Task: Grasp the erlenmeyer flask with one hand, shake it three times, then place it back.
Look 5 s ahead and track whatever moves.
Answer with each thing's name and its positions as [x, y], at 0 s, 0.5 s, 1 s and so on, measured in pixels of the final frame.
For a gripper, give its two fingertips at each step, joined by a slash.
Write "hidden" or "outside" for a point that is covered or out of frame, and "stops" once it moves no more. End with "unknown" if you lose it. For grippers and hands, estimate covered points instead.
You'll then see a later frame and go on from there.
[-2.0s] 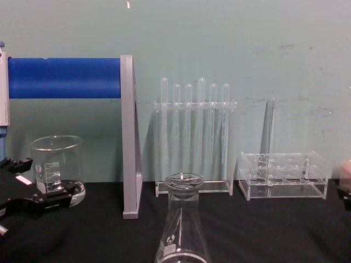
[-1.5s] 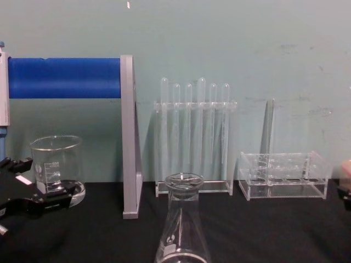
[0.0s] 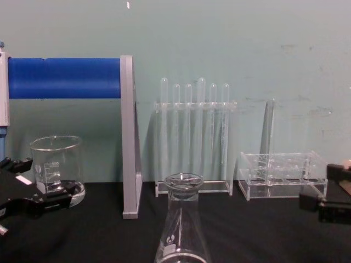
glass erlenmeyer flask: [183, 236] [183, 236] [183, 236] [183, 236] [183, 236] [183, 236] [183, 236] [185, 233] [195, 218] [204, 204] [218, 191]
robot's right gripper: [301, 196]/[327, 169] [264, 224]/[282, 191] [223, 222]/[240, 189] [199, 223]/[216, 190] [176, 215]/[195, 184] [163, 212]/[183, 182] [160, 211]/[180, 181] [161, 207]/[178, 183] [166, 201]/[175, 188] [178, 178]/[188, 166] [212, 136]/[226, 127]

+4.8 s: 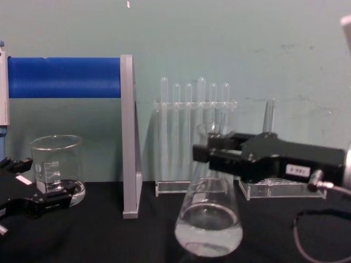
glass erlenmeyer flask: [210, 195] [231, 185] [252, 174] [252, 175] [218, 203] [188, 232] [170, 249] [200, 199] [249, 168] [229, 183] [190, 209]
robot's right gripper: [197, 147]/[209, 137] [236, 126]/[252, 117] [244, 126]/[261, 119] [240, 127]/[257, 120] [204, 150]/[218, 139] [160, 180]/[171, 163] [147, 198]/[156, 176] [179, 145]/[193, 134] [243, 121]/[261, 115] [238, 123]/[256, 117] [171, 143]/[186, 130]

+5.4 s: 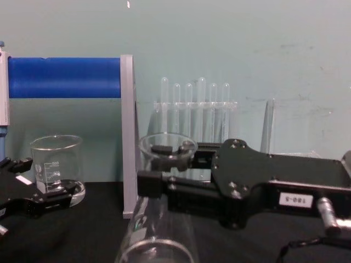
glass erlenmeyer flask: [160, 229] [161, 228] [214, 174] [259, 161] [238, 166] [198, 186] [170, 217] [169, 220] [184, 199] [230, 169] [257, 160]
robot's right gripper: [140, 174]/[151, 153] [140, 174]/[152, 154] [201, 125]/[219, 117] [251, 116]/[271, 113] [235, 116]/[254, 113] [182, 132]/[198, 122] [149, 164]/[160, 145] [146, 179]/[153, 157] [170, 139]/[184, 129] [224, 119]/[241, 115] [254, 115]/[273, 112]

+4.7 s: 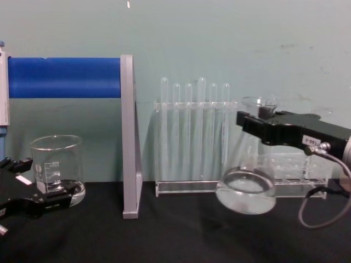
glass erlenmeyer flask: [249, 160] [262, 159] [239, 164] [211, 177] [203, 181] [203, 185] [202, 202] [201, 217] [201, 222] [200, 228] [200, 233]
robot's right gripper: [242, 115]/[261, 112] [255, 116]/[274, 113] [227, 119]/[245, 114] [197, 128]/[213, 119] [189, 131]/[204, 121] [189, 135]/[204, 125] [185, 156]/[199, 145] [186, 175]/[200, 164] [186, 182]/[200, 170] [185, 189]/[199, 177] [184, 196]/[199, 184]

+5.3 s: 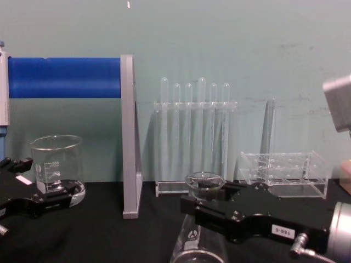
robot's right gripper: [184, 198]/[199, 186] [184, 199]/[198, 187] [177, 204]/[205, 181] [175, 207]/[208, 179] [196, 211]/[224, 182] [238, 218]/[263, 187] [268, 167]/[301, 148] [276, 137]/[319, 123] [282, 160]/[326, 144] [282, 176]/[324, 159] [281, 178]/[324, 161]

